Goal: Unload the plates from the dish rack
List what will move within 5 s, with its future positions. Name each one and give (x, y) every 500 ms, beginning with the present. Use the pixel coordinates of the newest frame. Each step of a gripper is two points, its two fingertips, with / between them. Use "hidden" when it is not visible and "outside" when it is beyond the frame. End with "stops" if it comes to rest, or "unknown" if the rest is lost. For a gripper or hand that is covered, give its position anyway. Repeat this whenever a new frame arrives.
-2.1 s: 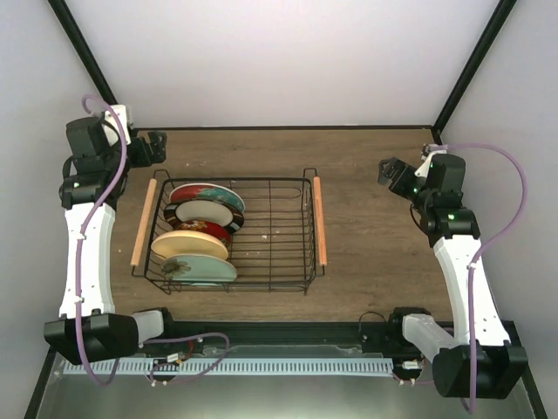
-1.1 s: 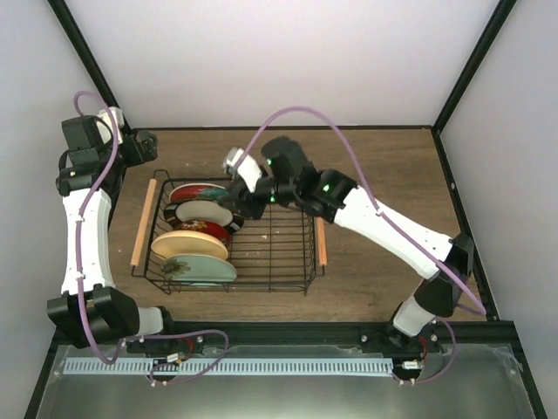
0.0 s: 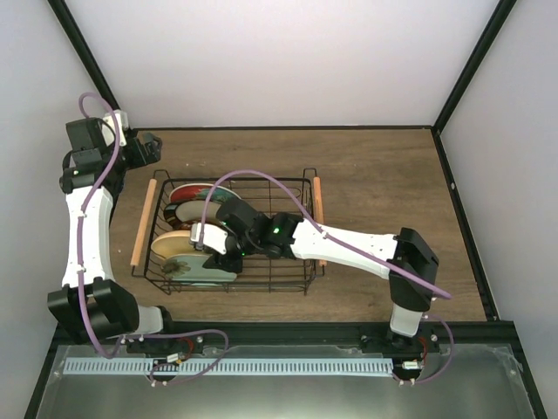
mint flower plate: (200, 269) (200, 267) (205, 265) (205, 245) (254, 135) (354, 105) (397, 133) (399, 153) (396, 164) (394, 168) (392, 175)
yellow plate: (190, 247) (190, 247) (194, 243) (197, 245) (200, 242) stops
robot's right gripper: (205, 267)/(206, 254) (201, 260)/(203, 253) (207, 252)/(208, 247) (210, 229)/(211, 224) (253, 129)/(256, 125) (393, 66)/(397, 67) (414, 149)/(415, 152) (417, 159)/(418, 162) (413, 169)/(414, 173) (411, 166)/(414, 177) (405, 177)/(412, 193)

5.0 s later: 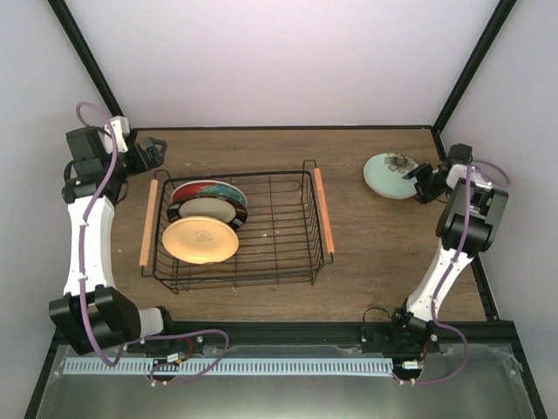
yellow plate: (201, 240) (201, 240) (201, 240) (201, 240) (201, 240) (201, 239) (203, 238) (205, 219) (297, 156) (353, 131) (334, 156)
robot's right gripper: (405, 178)/(412, 194) (404, 187)/(416, 208) (313, 148)/(334, 142) (212, 229)/(217, 210) (197, 224)/(201, 204) (198, 230)/(201, 212) (207, 224)/(209, 219) (213, 203)/(215, 199) (302, 100)/(307, 97) (369, 141)/(372, 143) (354, 152)/(356, 154)

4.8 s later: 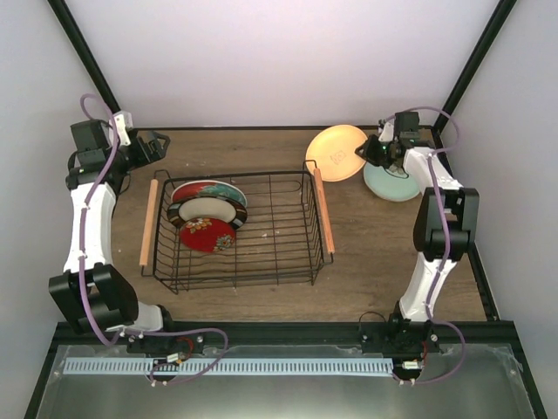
yellow plate: (337, 153) (329, 160) (325, 165) (326, 172) stops
robot's right gripper: (357, 152)/(359, 153) (348, 158)/(350, 159) (343, 165)/(346, 166) (340, 174)/(351, 180) (343, 171)/(359, 178) (353, 117)/(371, 121) (302, 112)/(322, 108) (372, 113)/(390, 121) (361, 145)/(374, 154) (231, 178)/(242, 163) (211, 226)/(217, 209)

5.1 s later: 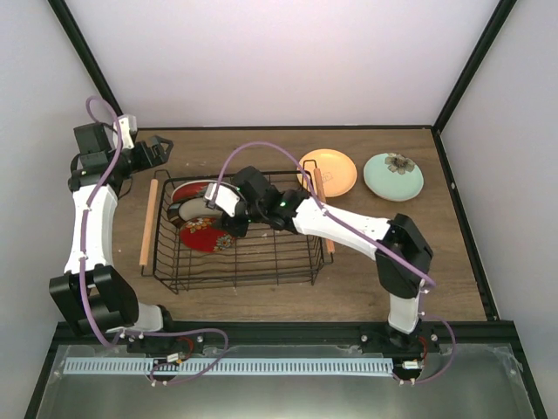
red floral plate: (208, 235) (208, 235) (208, 235) (208, 230) (210, 221) (235, 203) (333, 165) (385, 192) (369, 223) (368, 233) (368, 234)
robot's right gripper: (212, 227)/(218, 210) (208, 227)/(214, 210) (209, 228)/(213, 216) (214, 223)/(214, 220) (221, 220)/(221, 219) (230, 194)/(231, 193) (357, 110)/(359, 110) (401, 203)/(402, 204) (387, 229)/(388, 230) (382, 236)/(391, 246) (388, 228)/(402, 243)

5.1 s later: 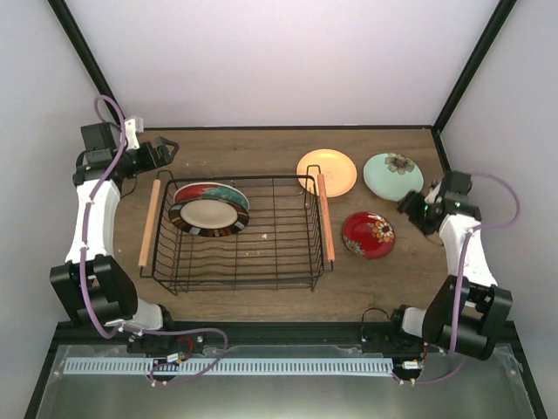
cream plate with dark striped rim: (208, 216) (208, 216) (208, 216) (208, 216) (208, 217) (223, 185) (244, 140) (323, 102) (397, 124) (400, 155) (395, 168)
robot's right gripper: (396, 204)/(412, 218) (263, 150)/(281, 134) (224, 195)/(233, 174) (209, 214)/(215, 194) (211, 204)/(212, 199) (214, 204)/(215, 200) (231, 165)/(233, 161) (361, 52)/(365, 51) (420, 144)/(422, 147) (416, 158)/(417, 161) (413, 171)/(414, 174)

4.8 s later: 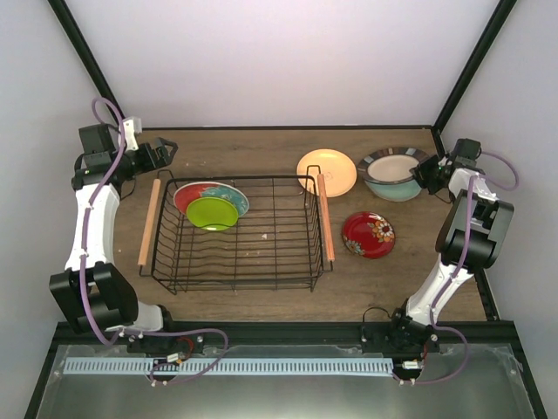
robot's right gripper: (412, 170)/(413, 173) (411, 167)/(416, 179) (410, 173)/(418, 187) (412, 178)/(422, 193) (419, 180)/(432, 194) (284, 117)/(301, 109) (211, 197)/(215, 189) (212, 213)/(216, 205) (211, 207)/(215, 198) (212, 201)/(217, 191) (216, 199)/(216, 198)

